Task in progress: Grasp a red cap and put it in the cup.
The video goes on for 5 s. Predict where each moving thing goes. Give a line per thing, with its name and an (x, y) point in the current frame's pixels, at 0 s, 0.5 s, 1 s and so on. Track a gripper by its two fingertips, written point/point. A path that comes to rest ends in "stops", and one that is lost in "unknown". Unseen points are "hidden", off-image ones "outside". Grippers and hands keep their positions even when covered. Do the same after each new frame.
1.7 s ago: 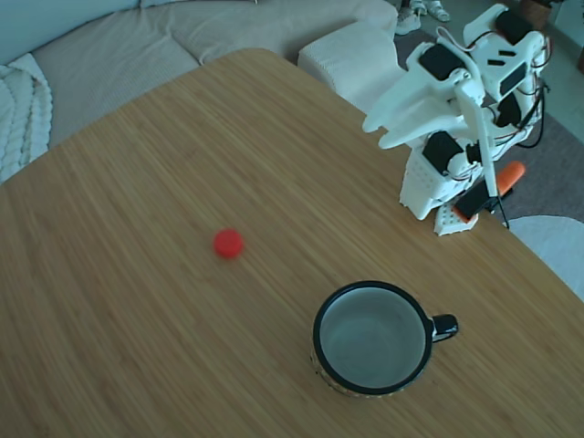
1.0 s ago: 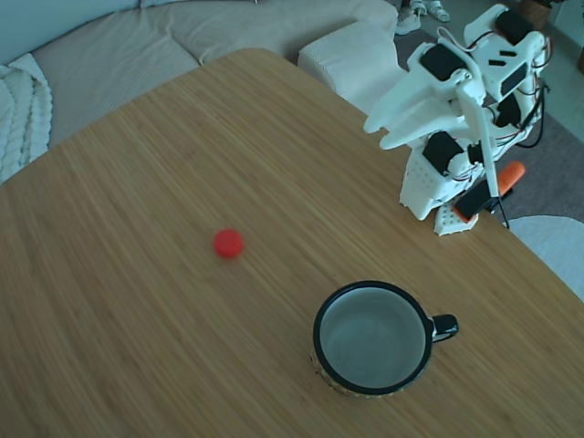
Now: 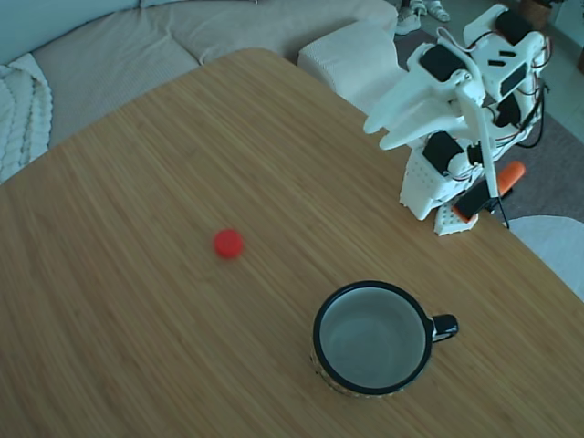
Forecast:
gripper: (369, 134)/(377, 147) (329, 159)/(342, 168) (255, 221)/(273, 225) (246, 206)/(275, 206) (241, 186)/(277, 188) (237, 212)/(274, 206) (224, 223)/(261, 216) (237, 230)/(274, 220) (228, 239)/(265, 228) (230, 249)/(265, 236) (227, 251)/(263, 238)

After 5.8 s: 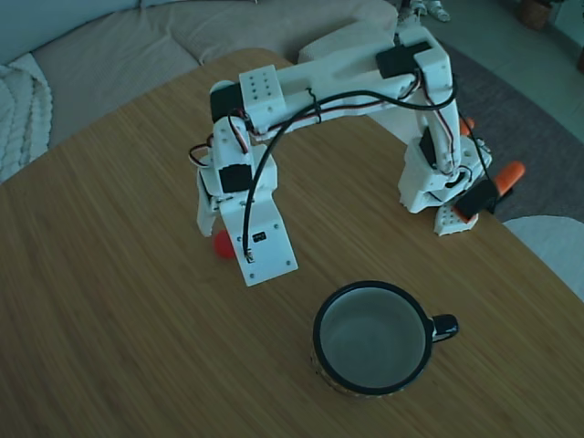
red cap: (228, 244) (228, 244) (228, 244) (228, 244) (228, 244) (228, 244) (227, 244) hidden hidden hidden (235, 213)
gripper: (225, 230)/(261, 220) (227, 241)/(263, 229) (226, 238)/(262, 227) (226, 241)/(261, 230) (220, 240)/(256, 229) (220, 240)/(256, 229) (224, 244)/(259, 232) (222, 245)/(241, 239) (222, 246)/(240, 240) (207, 232)/(227, 227) (217, 224)/(240, 218)

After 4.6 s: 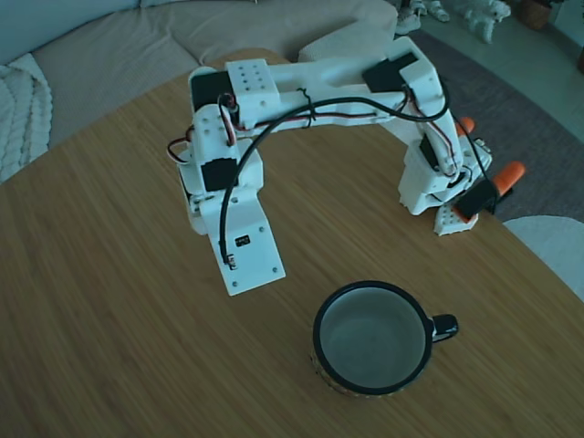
red cap: hidden (237, 212) (269, 208) (327, 208) (357, 203) (383, 207) (402, 239) (378, 283) (377, 310) (405, 329) (397, 331)
gripper: (207, 232)/(227, 227) (222, 218)/(244, 212) (252, 211)/(274, 206) (318, 217)/(334, 209) (351, 201)/(364, 194) (381, 220)/(389, 211) (403, 245)/(406, 234) (374, 294)/(380, 278) (367, 323)/(374, 304) (404, 342)/(407, 322) (400, 348)/(404, 327)

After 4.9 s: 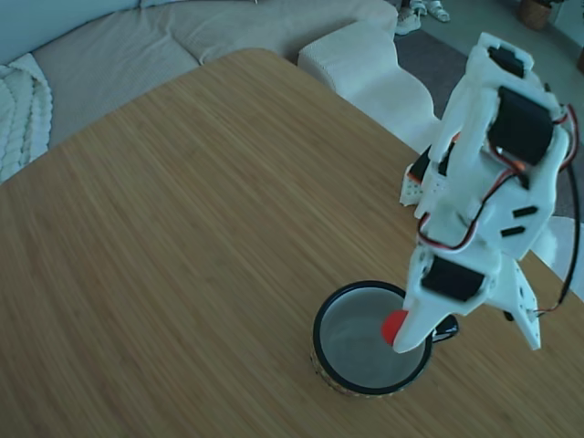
red cap: (402, 329) (382, 334) (365, 335) (362, 337) (359, 341) (359, 346) (360, 350) stops
gripper: (404, 344)/(407, 324) (390, 353)/(396, 332) (363, 348)/(372, 328) (359, 350)/(368, 330) (357, 354)/(367, 331) (357, 354)/(368, 331) (357, 355)/(373, 319) (350, 351)/(375, 302) (320, 318)/(352, 281) (339, 225)/(367, 215) (370, 157)/(389, 169)

